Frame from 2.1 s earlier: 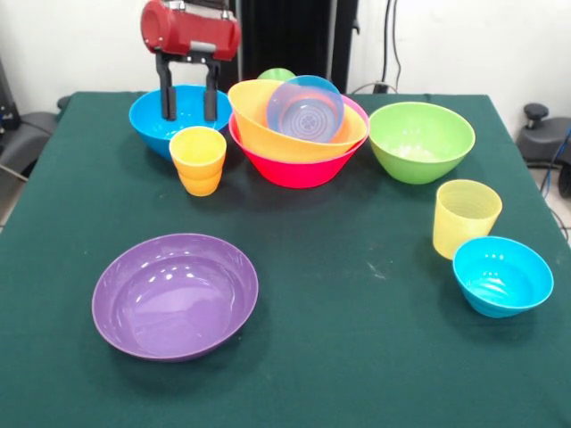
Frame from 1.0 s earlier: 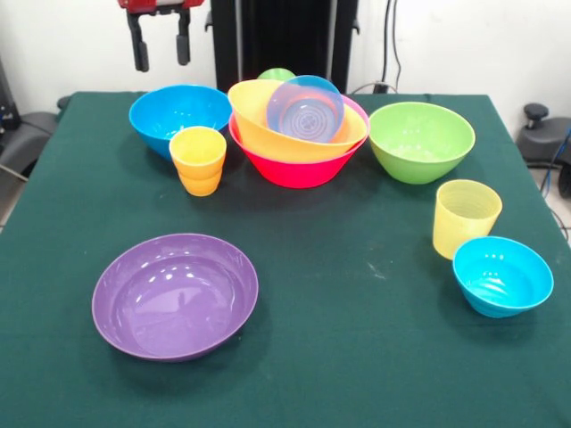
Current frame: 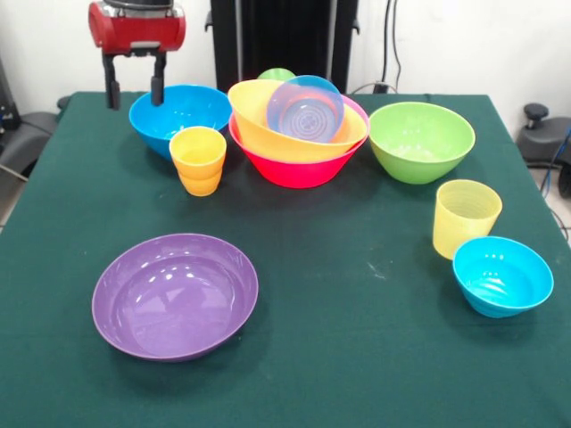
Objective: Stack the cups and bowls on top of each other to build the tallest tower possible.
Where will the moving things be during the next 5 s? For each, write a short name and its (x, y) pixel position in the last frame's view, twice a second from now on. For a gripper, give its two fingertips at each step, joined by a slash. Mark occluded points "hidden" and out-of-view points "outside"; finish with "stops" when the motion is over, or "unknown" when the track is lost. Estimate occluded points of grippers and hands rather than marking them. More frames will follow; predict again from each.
large blue bowl: (180, 122) (180, 122) (180, 122) (180, 122) (180, 122) (180, 122) (180, 122) (180, 122) (180, 122) (178, 118) (175, 111)
gripper: (157, 103)/(126, 107) (159, 127)/(128, 130) (165, 145)/(135, 150) (171, 154)/(142, 159) (174, 155)/(144, 160) (184, 147)/(156, 154) (201, 134)/(175, 145) (203, 142)/(179, 154) (193, 153)/(168, 163) (191, 165)/(166, 173) (184, 174)/(183, 174)

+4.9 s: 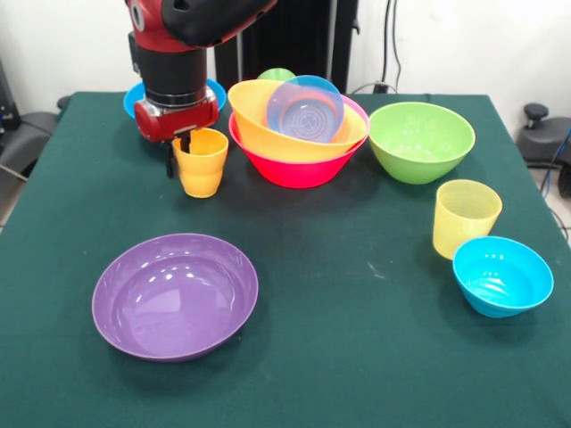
orange cup: (201, 162) (202, 161) (210, 138) (222, 87) (225, 63) (227, 62) (251, 51) (261, 45) (259, 43) (256, 44) (263, 45)
gripper: (185, 173)/(181, 175) (184, 173)/(184, 174) (195, 154)/(195, 154) (204, 106)/(204, 106) (208, 76)/(208, 76) (209, 75)/(209, 75) (231, 65)/(231, 65) (243, 56)/(243, 56) (242, 54)/(242, 54) (236, 54)/(236, 54) (243, 53)/(243, 53)

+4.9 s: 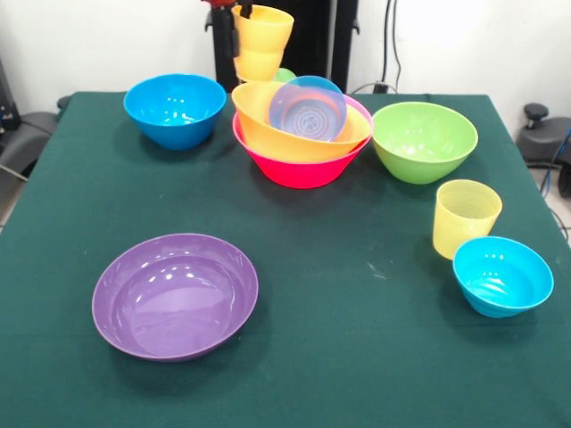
orange cup: (260, 44) (269, 52) (274, 63) (278, 68) (286, 71) (292, 77) (293, 78) (318, 126) (324, 137) stops
gripper: (240, 52)/(240, 52) (251, 61)/(251, 61) (254, 70)/(254, 70) (259, 74)/(259, 74) (266, 76)/(266, 76) (272, 81)/(272, 81) (273, 83)/(273, 83) (286, 80)/(259, 85) (285, 80)/(259, 85) (275, 72)/(249, 76) (241, 65)/(214, 69)

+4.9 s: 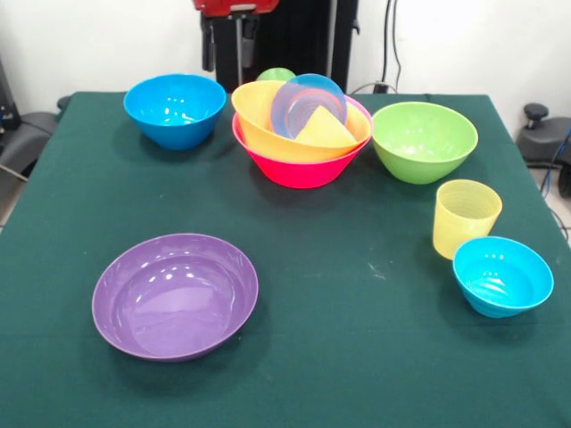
gripper: (253, 66)/(226, 69) (228, 66)/(200, 70) (225, 66)/(197, 69) (227, 69)/(199, 73) (232, 78)/(204, 82) (225, 83)/(197, 87) (218, 90)/(191, 95) (223, 94)/(195, 98) (217, 94)/(189, 98) (193, 101)/(164, 100) (187, 102)/(158, 101)

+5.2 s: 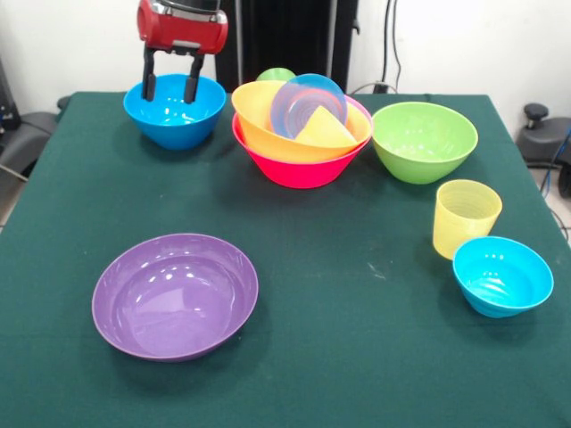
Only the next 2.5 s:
gripper: (187, 102)/(158, 101) (187, 100)/(158, 98) (191, 83)/(164, 85) (223, 84)/(198, 90) (251, 80)/(226, 90) (260, 86)/(235, 96)

